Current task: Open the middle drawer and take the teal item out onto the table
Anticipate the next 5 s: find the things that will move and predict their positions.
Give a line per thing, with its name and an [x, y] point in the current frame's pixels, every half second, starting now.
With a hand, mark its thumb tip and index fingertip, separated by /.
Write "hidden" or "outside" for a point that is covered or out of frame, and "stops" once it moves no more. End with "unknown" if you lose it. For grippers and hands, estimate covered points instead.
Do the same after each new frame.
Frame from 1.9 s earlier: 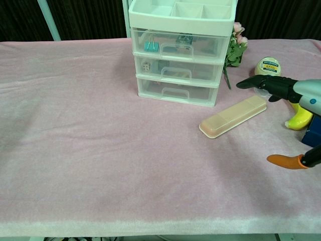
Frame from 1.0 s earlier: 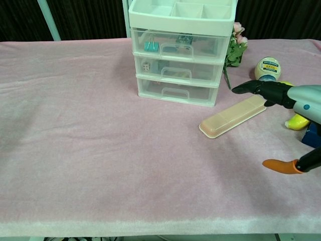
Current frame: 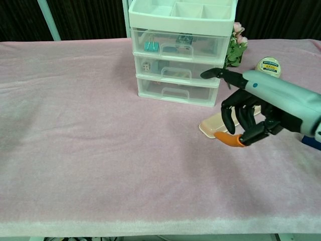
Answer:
robot hand: [215, 134]/[201, 75] [170, 106]/[177, 74] [157, 83]/[172, 61] [153, 70]/[173, 53] [155, 66]/[172, 53] [150, 61]/[164, 51] [147, 59]/[157, 50] [146, 68]/[153, 61] [146, 69]/[152, 62] [155, 72]/[161, 61] [172, 67]/[172, 38]

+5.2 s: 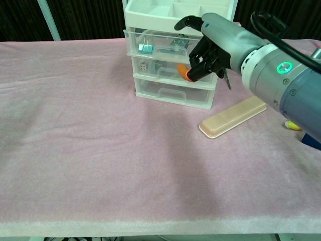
green circuit board: [180, 43] [180, 43] [180, 43] [177, 46] [173, 53] [169, 60] [172, 60] stops
clear plastic drawer: [176, 42] [176, 42] [175, 43] [173, 45] [168, 52] [164, 61] [166, 60] [168, 62] stops
teal binder clip: [145, 47] [145, 47] [145, 48] [141, 50] [136, 58] [130, 67] [132, 66] [136, 70] stops
robot hand: [178, 66]/[176, 28] [179, 61]/[179, 27] [182, 62]/[179, 40] [180, 63]/[178, 48] [176, 73]/[173, 58] [174, 83]/[168, 67] [170, 86]/[164, 55] [167, 64]/[157, 20] [179, 28]/[153, 1] [188, 48]/[153, 8] [186, 57]/[157, 32]

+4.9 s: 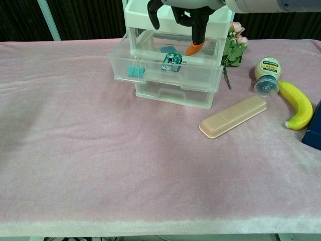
green circuit board: [172, 62] [172, 62] [173, 61] [175, 62] [175, 61] [169, 37] hidden [302, 51] [306, 120] [295, 145] [296, 147]
robot hand: [187, 54]/[157, 28] [183, 66]/[157, 44] [183, 74]/[161, 54] [182, 73]/[168, 61] [181, 70]/[168, 59] [176, 48]/[160, 33] outside [306, 65]/[292, 47] [310, 131]/[297, 113] [309, 147]/[286, 116] [320, 148]/[288, 86]

